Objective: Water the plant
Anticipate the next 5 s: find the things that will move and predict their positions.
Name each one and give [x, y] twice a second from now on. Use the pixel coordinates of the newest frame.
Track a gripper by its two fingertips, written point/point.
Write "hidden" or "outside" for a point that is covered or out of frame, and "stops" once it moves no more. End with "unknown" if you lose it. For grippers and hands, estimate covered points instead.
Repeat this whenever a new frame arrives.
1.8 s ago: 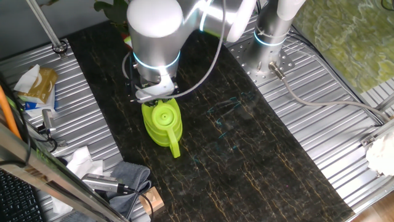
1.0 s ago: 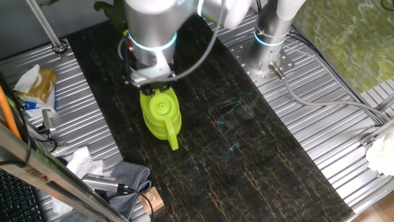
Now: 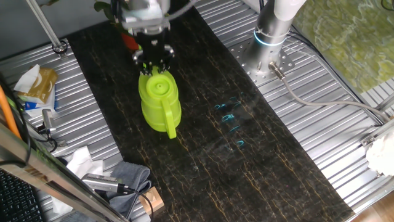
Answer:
green watering can: [158, 95] [159, 89] [158, 89] [158, 88] [158, 88] [158, 86] [158, 83] stops
gripper: [158, 78]/[153, 79] [158, 71]/[152, 73] [157, 71]/[152, 72] [157, 70]/[152, 71] [157, 70]/[152, 71] [158, 68]/[152, 69] [158, 64]/[153, 65] stops

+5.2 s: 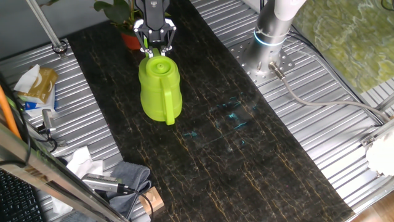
green watering can: [159, 82] [159, 82] [158, 82] [159, 80] [160, 75] [161, 73] [160, 73] [160, 73] [159, 74] stops
gripper: [160, 62]/[154, 63] [159, 62]/[153, 63] [159, 62]/[154, 62] [159, 61]/[154, 61] [159, 54]/[153, 55] [160, 51]/[154, 52] [160, 51]/[154, 52] stops

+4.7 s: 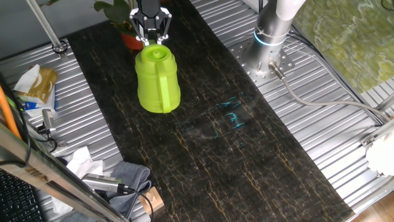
green watering can: [156, 74] [157, 74] [157, 74] [157, 73] [157, 72] [156, 72] [156, 71] [156, 71] [156, 75] [156, 81] [157, 87]
gripper: [157, 53]/[151, 53] [157, 53]/[151, 53] [157, 52]/[151, 53] [158, 52]/[152, 53] [157, 52]/[151, 53] [157, 53]/[151, 53] [157, 53]/[152, 54] [158, 54]/[152, 55] [157, 57]/[151, 58] [157, 64]/[151, 65] [157, 72]/[151, 73]

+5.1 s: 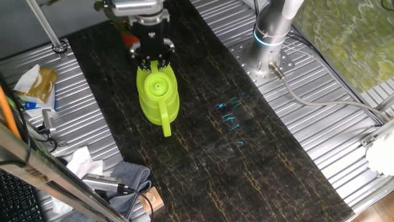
green watering can: [157, 88] [158, 94] [160, 99] [161, 104] [162, 109] [163, 111] [162, 113] [161, 116] [160, 122] [159, 125] [158, 125]
gripper: [157, 74]/[152, 75] [159, 80]/[153, 81] [161, 85]/[156, 86] [163, 91]/[157, 92] [163, 93]/[158, 94] [164, 97]/[158, 98] [162, 100]/[157, 101] [162, 104]/[156, 105] [161, 108]/[156, 109] [161, 113]/[156, 114] [160, 114]/[155, 115]

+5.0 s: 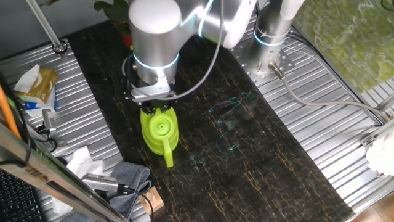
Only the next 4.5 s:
green watering can: [158, 125] [156, 128] [155, 132] [154, 135] [154, 135] stops
gripper: [160, 114]/[155, 115] [159, 116]/[154, 118] [157, 120]/[152, 122] [156, 124]/[151, 126] [157, 124]/[152, 126] [158, 123]/[153, 124] [157, 123]/[152, 125] [158, 123]/[153, 124] [159, 123]/[151, 126] [164, 120]/[144, 127]

